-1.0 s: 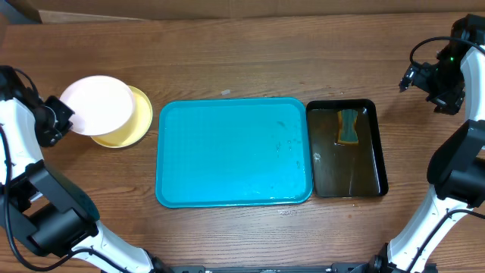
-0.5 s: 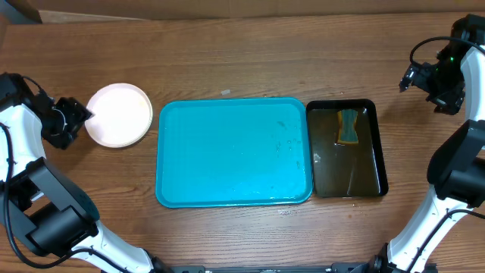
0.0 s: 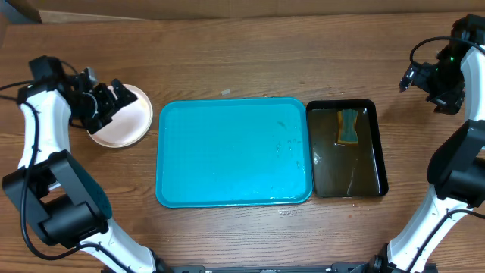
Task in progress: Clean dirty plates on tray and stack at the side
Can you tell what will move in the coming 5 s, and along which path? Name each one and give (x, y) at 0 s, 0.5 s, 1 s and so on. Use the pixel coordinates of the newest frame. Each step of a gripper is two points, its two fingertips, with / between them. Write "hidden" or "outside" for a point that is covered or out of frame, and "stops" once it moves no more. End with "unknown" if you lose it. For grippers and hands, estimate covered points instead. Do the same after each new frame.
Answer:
robot's left gripper: (113, 118)/(136, 97) (113, 119)/(138, 99) (113, 119)/(138, 99) (113, 120)/(138, 100) (113, 120)/(138, 100) (113, 120)/(138, 100) (113, 120)/(138, 100) (113, 120)/(138, 100) (113, 120)/(138, 100) (114, 119)/(141, 101) (132, 83)/(172, 76)
robot's right gripper: (402, 92)/(435, 111) (402, 91)/(435, 110) (397, 53)/(437, 70) (457, 106)/outside (457, 160)/outside (382, 151)/(432, 140) (354, 154)/(392, 151) (359, 152)/(397, 153) stops

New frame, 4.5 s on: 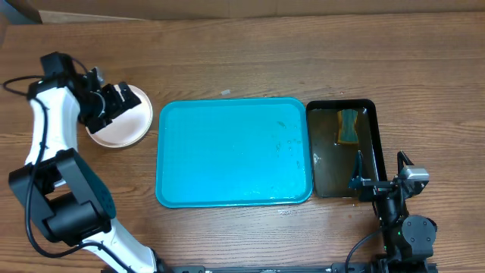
robot's left gripper: (114, 119)/(141, 101) (132, 83)/(172, 76) (96, 106)/(148, 101) (115, 165)/(162, 161) (106, 144)/(154, 146) (115, 151)/(157, 148) (127, 165)/(165, 157) stops

